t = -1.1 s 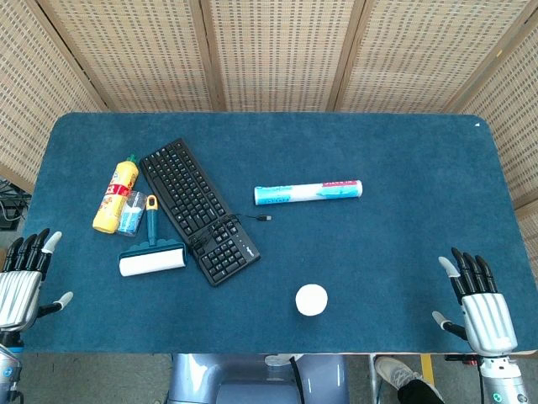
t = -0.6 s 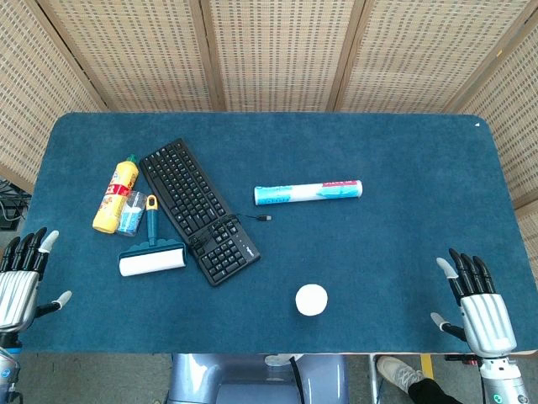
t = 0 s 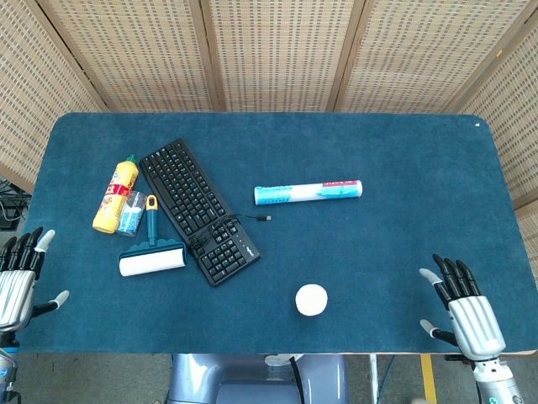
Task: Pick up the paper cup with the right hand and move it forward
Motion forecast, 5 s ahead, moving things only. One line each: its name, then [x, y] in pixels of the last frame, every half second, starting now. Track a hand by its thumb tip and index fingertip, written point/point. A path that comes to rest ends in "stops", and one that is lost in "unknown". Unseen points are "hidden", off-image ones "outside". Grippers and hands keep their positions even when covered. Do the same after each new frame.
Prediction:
white paper cup: [311, 300] [311, 300] [311, 300] [311, 300] [311, 300] [311, 300] [311, 299] [313, 298] [314, 296] [309, 275] [303, 257]
right robot hand: [422, 321]/[420, 270] [382, 331]/[369, 289] [357, 338]/[340, 295] [338, 330]/[321, 285] [324, 325]/[305, 279] [310, 324]/[291, 278] [308, 318]/[291, 275] [313, 315]/[302, 279] [315, 311]/[306, 278] [308, 291]/[303, 259] [301, 271]/[299, 241]

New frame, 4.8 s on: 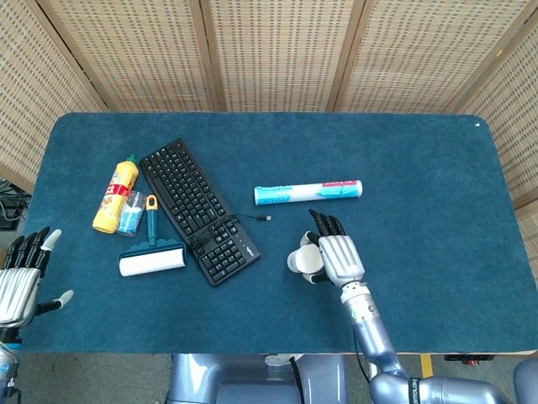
white paper cup: [306, 259] [298, 252] [310, 251] [316, 260] [321, 265] [325, 261] [324, 264] [324, 265] [324, 264] [313, 263] [307, 263]
right robot hand: [304, 274]/[302, 243] [296, 266]/[296, 237] [308, 265]/[306, 227] [308, 272]/[304, 236] [310, 277]/[306, 245] [320, 279]/[316, 245] [316, 280]/[313, 247] [314, 279]/[312, 247] [315, 277]/[315, 248] [303, 275]/[306, 248] [295, 276]/[302, 249]

